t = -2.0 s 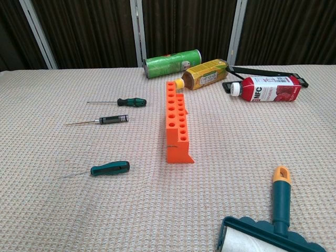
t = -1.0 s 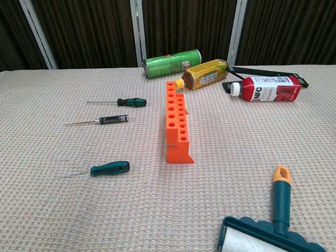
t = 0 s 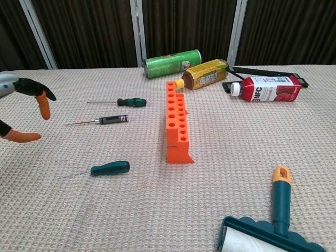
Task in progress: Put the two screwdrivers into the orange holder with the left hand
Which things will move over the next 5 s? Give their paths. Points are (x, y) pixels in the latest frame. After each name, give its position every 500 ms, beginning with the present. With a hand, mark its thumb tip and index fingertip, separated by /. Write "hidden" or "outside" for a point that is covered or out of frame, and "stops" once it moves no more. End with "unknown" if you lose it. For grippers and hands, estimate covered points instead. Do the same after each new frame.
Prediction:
teal-handled screwdriver: (102, 170) (102, 170) (102, 170) (102, 170) (102, 170) (101, 170) (110, 159) (136, 112) (159, 59) (172, 57) (162, 72)
left robot hand: (40, 137)/(47, 119) (95, 155)/(101, 140) (115, 170)/(121, 154) (120, 176)/(125, 160) (123, 176)/(127, 163) (125, 173)/(128, 165) (131, 156)/(133, 148) (140, 93)/(143, 85) (149, 28)/(152, 22) (164, 25)/(167, 19) (156, 45)/(160, 38)

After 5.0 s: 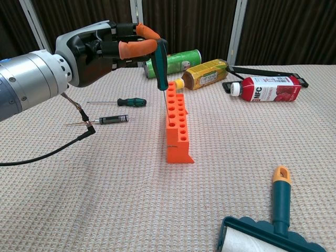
teal-handled screwdriver: (162, 72) (164, 80) (167, 91) (171, 107) (173, 111) stops
left robot hand: (156, 45)/(160, 38) (161, 53)/(164, 47) (166, 67)/(169, 60) (171, 88)/(174, 80) (175, 92)/(177, 84) (172, 86)/(176, 54) (114, 68)/(126, 63) (60, 110)/(65, 95) (83, 108)/(89, 103) (112, 119)/(114, 112) (118, 122)/(119, 114)

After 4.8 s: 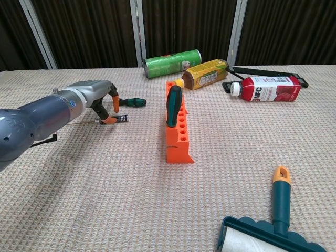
black and silver screwdriver: (104, 121) (104, 120) (114, 110) (123, 97) (145, 55) (166, 32) (176, 38) (172, 43) (171, 48) (174, 56) (174, 68)
left robot hand: (117, 120)/(117, 112) (121, 127)/(122, 117) (129, 110)/(128, 101) (135, 88)/(133, 81) (152, 36)/(150, 31) (169, 7)/(166, 4) (178, 14)/(173, 12) (174, 21)/(169, 19) (174, 26)/(169, 24) (178, 37)/(172, 31) (179, 49)/(173, 43)

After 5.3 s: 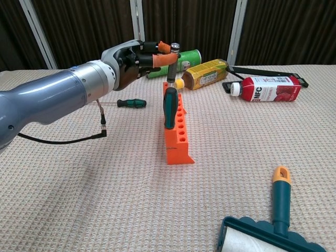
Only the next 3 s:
teal-handled screwdriver: (170, 113) (169, 113) (167, 114) (168, 120) (183, 123) (178, 124) (178, 124)
black and silver screwdriver: (172, 75) (169, 83) (168, 87) (168, 89) (164, 92) stops
orange holder: (176, 126) (175, 126) (175, 127) (174, 129) (172, 132) stops
left robot hand: (177, 57)/(172, 50) (174, 66)/(169, 58) (174, 70)/(170, 62) (174, 71)/(169, 64) (166, 58)/(171, 61) (126, 41)/(138, 46) (52, 55)/(65, 60)

